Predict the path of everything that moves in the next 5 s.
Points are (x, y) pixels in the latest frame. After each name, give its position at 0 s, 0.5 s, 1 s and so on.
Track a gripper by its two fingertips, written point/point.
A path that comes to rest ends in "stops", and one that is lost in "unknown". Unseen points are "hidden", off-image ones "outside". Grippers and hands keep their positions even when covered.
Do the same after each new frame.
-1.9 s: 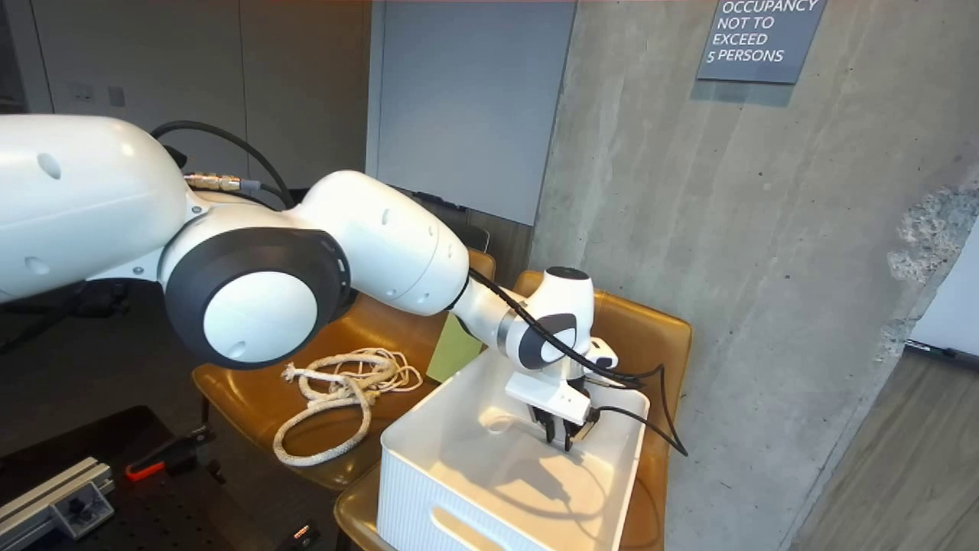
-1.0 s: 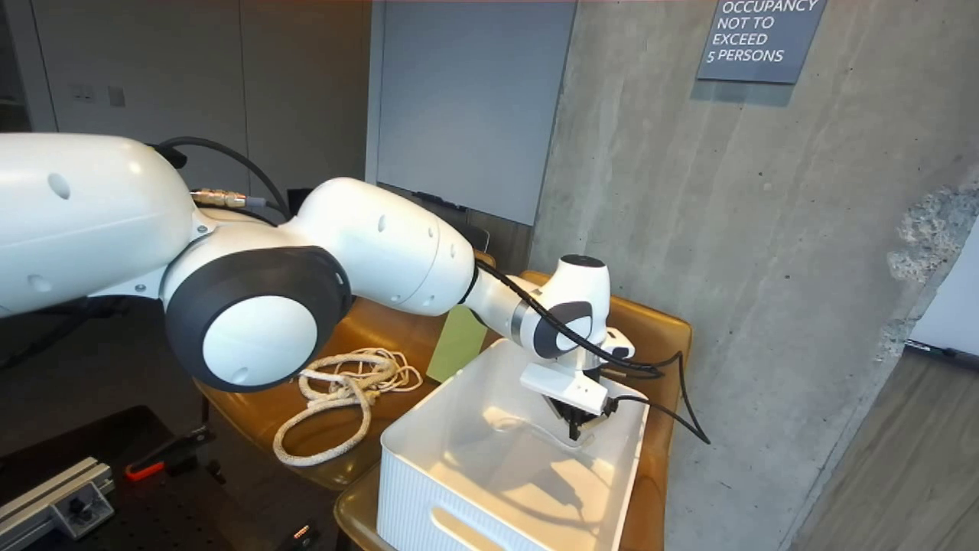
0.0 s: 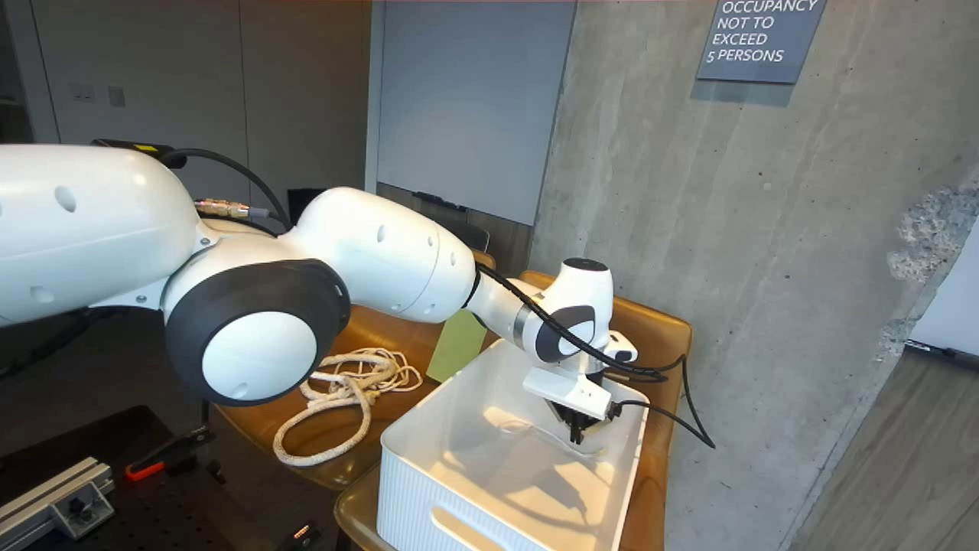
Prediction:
short white rope: (545, 435) (545, 435) (544, 437) (543, 439) (542, 438) (541, 438) (547, 435) (551, 427) (556, 409) (563, 390) (570, 362)
gripper: (580, 441)/(576, 439) (588, 444)/(561, 433) (587, 456)/(545, 438) (584, 456)/(544, 439) (575, 452)/(557, 446) (570, 451)/(567, 449) (576, 451)/(576, 451) (589, 428)/(589, 428) (598, 407)/(598, 407) (601, 375)/(601, 375) (600, 346)/(600, 346)

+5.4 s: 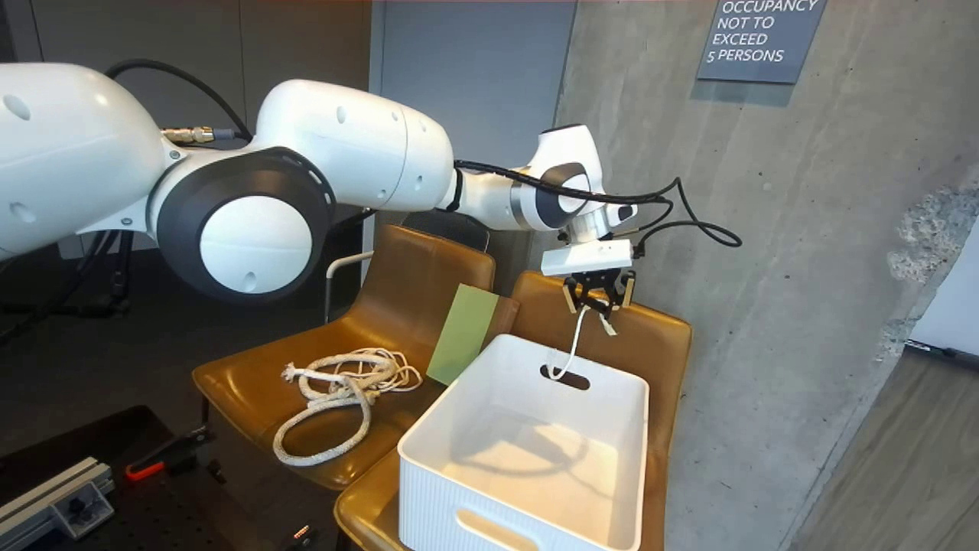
short white rope: (575, 340) (564, 304) (531, 278) (507, 250) (457, 261) (414, 277) (382, 297) (366, 308) (367, 314) stops
gripper: (610, 319)/(610, 319) (595, 282)/(595, 282) (561, 253)/(561, 253) (539, 215)/(539, 215) (486, 222)/(486, 222) (449, 249)/(449, 249) (411, 270)/(411, 270) (376, 282)/(376, 282) (401, 294)/(401, 294) (405, 288)/(405, 288) (393, 286)/(393, 286)

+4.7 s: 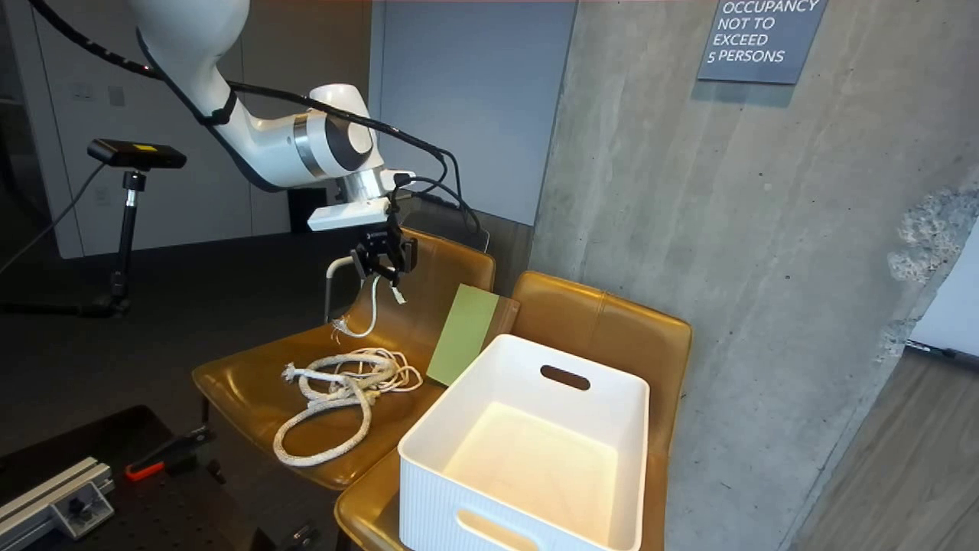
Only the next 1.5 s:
short white rope: (370, 306) (368, 327) (379, 364) (379, 364)
gripper: (400, 287)/(400, 287) (392, 287)/(385, 287) (402, 286)/(373, 289) (407, 294)/(366, 294)

